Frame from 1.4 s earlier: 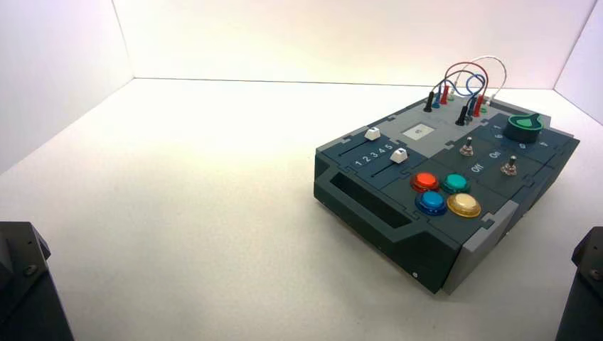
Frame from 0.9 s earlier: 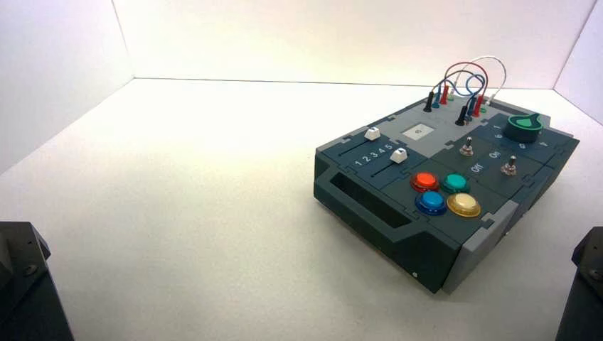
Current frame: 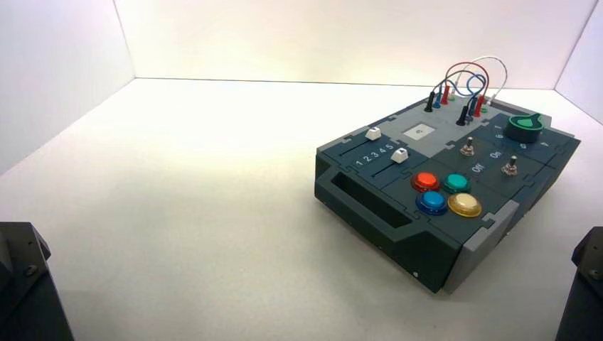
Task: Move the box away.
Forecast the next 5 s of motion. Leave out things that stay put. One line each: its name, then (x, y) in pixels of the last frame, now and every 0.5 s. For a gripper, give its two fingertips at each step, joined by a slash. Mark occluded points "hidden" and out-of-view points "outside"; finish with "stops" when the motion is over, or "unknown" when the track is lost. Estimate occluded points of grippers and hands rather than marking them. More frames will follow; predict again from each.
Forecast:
robot's left gripper: outside (337, 67)/(338, 67) (349, 147)/(349, 147) (348, 166)/(348, 166) (349, 153)/(349, 154) (346, 161)/(346, 161) (343, 168)/(344, 169) (340, 163)/(340, 163) (346, 172)/(347, 173) (340, 184)/(340, 184) (341, 188)/(341, 188)
robot's right gripper: outside outside outside outside outside (584, 77)/(584, 77) (580, 118)/(581, 118) (537, 116)/(537, 116) (543, 109)/(544, 109) (514, 86)/(515, 86) (523, 98)/(523, 98)

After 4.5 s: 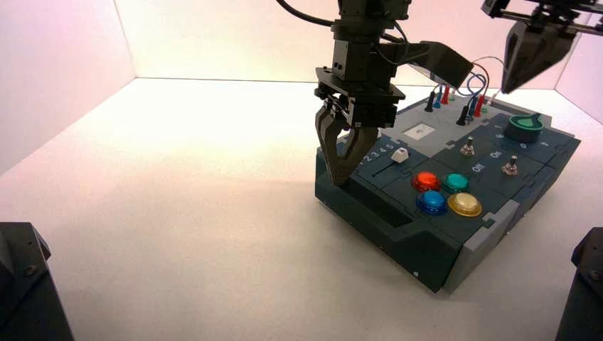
dark control box with buttons and wires: (445, 179) (445, 179) (445, 179) (443, 177) (441, 175) (436, 171) (423, 158) (403, 143) (386, 132) (382, 124) (382, 124)
robot's left gripper: (340, 184)/(340, 184) (341, 188)/(341, 188) (345, 187)/(345, 187) (346, 188)/(346, 188) (344, 192)/(344, 192) (328, 175)/(329, 175) (318, 162)/(318, 162) (306, 145)/(306, 145) (290, 129)/(290, 129) (292, 126)/(292, 126) (292, 125)/(292, 125)
robot's right gripper: (514, 86)/(515, 86) (523, 98)/(523, 98) (512, 95)/(513, 95) (502, 108)/(502, 108) (497, 108)/(497, 108) (488, 104)/(488, 104) (474, 98)/(475, 98) (456, 91)/(456, 91) (438, 83)/(438, 83) (431, 80)/(431, 80) (438, 82)/(438, 82)

